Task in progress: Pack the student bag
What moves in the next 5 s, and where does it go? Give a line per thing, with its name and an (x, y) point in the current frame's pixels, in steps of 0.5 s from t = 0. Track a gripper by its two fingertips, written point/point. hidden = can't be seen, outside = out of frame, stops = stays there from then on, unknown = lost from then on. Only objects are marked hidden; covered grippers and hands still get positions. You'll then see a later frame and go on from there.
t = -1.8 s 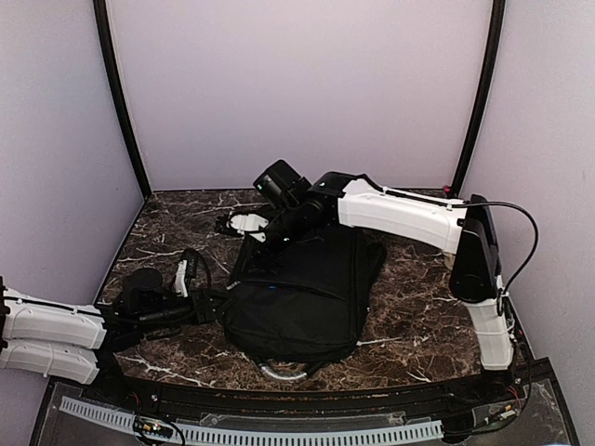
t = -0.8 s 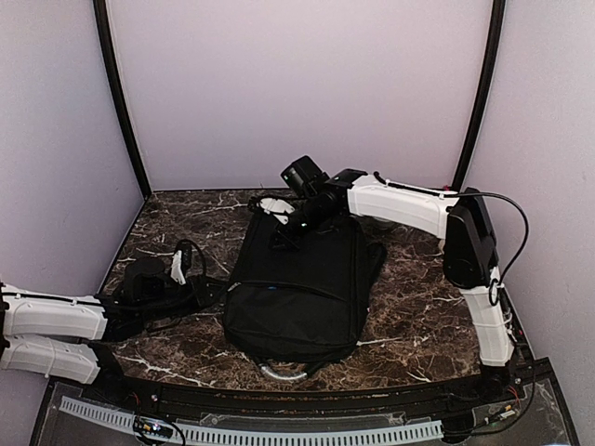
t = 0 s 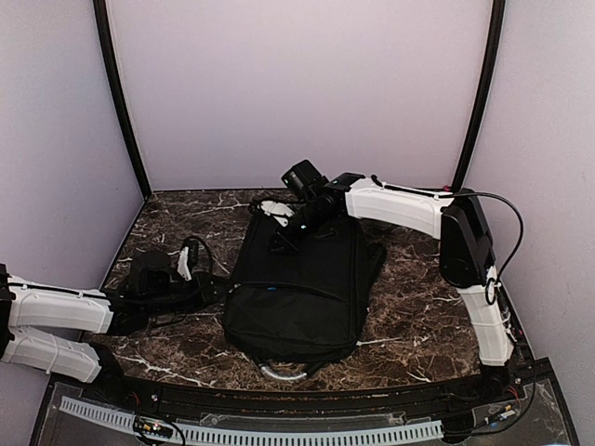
left gripper: (233, 283)/(232, 290) (235, 283)/(233, 290) (228, 279)/(226, 289) (233, 289)/(231, 297) (238, 300)/(236, 306) (244, 314)/(243, 319) (249, 313)/(248, 317) (253, 312)/(252, 316) stops
right gripper: (271, 249)/(294, 252) (271, 249)/(294, 252) (269, 257)/(293, 260) (264, 273)/(290, 275) (258, 289)/(287, 289) (258, 295)/(288, 294) (257, 298)/(287, 298) (257, 301)/(287, 301) (260, 303)/(289, 303) (263, 306)/(292, 305) (265, 307)/(293, 306)

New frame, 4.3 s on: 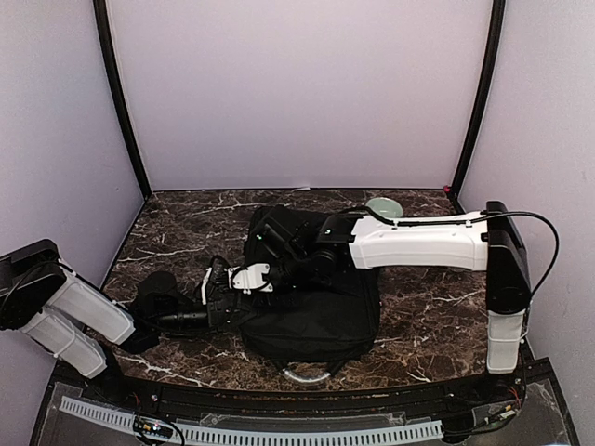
right gripper: (262, 306)/(291, 305) (265, 307)/(292, 306) (267, 308)/(294, 307) (267, 307)/(294, 307) (267, 307)/(294, 307) (262, 301)/(289, 303) (258, 295)/(284, 298) (255, 293)/(277, 297) (254, 294)/(272, 298) (254, 289)/(277, 296) (256, 288)/(279, 294)

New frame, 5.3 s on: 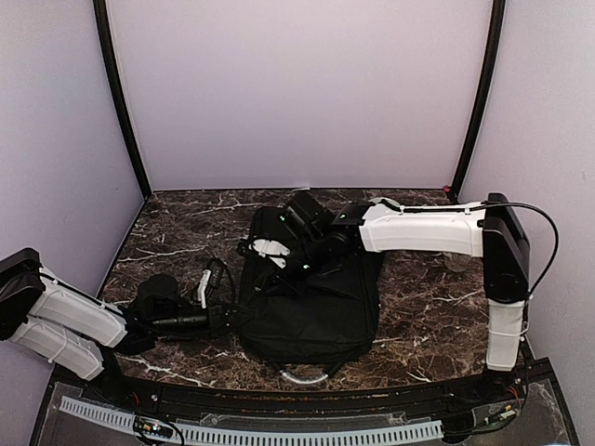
black backpack: (311, 288) (310, 289) (311, 289) (315, 288) (309, 288) (300, 287) (305, 282) (310, 278) stops
left gripper: (254, 311)/(253, 316) (248, 299)/(247, 304) (249, 291)/(248, 296) (257, 288)/(256, 292) (253, 288)/(252, 292) (244, 287)/(243, 292) (246, 279)/(246, 284) (249, 272)/(249, 277) stops
right gripper: (259, 290)/(281, 295) (270, 298)/(286, 301) (280, 299)/(293, 301) (309, 282)/(324, 285) (321, 256)/(339, 259) (295, 253)/(314, 255) (285, 275)/(310, 276) (274, 297)/(306, 296) (273, 302)/(303, 301) stops

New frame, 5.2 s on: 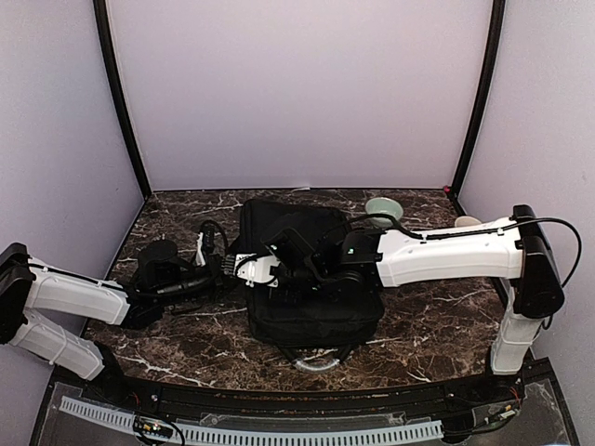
black backpack: (310, 274) (310, 274) (310, 274) (310, 274) (310, 274) (310, 274) (310, 274) (310, 274) (310, 274) (303, 274) (296, 273)
right gripper: (273, 301)/(297, 301) (273, 298)/(296, 299) (273, 301)/(297, 301) (273, 304)/(296, 304) (272, 295)/(293, 296) (274, 298)/(294, 299) (275, 295)/(293, 295) (275, 287)/(291, 288) (275, 279)/(288, 281) (290, 275)/(300, 277) (305, 272)/(312, 274)

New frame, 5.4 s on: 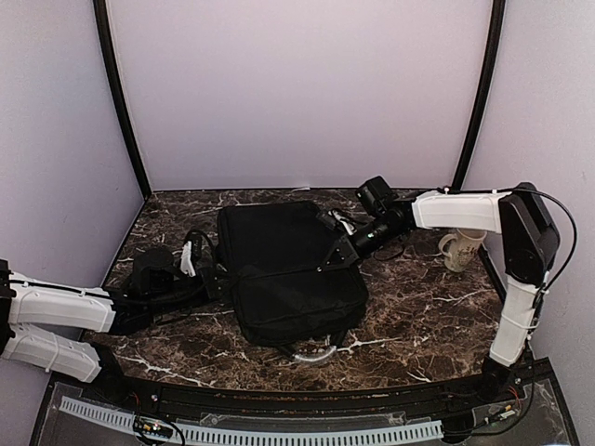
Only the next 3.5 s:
left gripper: (237, 277)/(236, 282) (236, 276)/(235, 282) (235, 277)/(234, 283) (232, 270)/(231, 278) (217, 233)/(215, 244) (210, 180)/(208, 200) (198, 181)/(196, 202) (198, 181)/(196, 203)
right gripper: (319, 269)/(324, 270) (337, 264)/(341, 266) (344, 259)/(349, 262) (351, 248)/(360, 253) (368, 209)/(381, 217) (398, 159)/(410, 178) (412, 155)/(422, 178) (411, 157)/(422, 180)

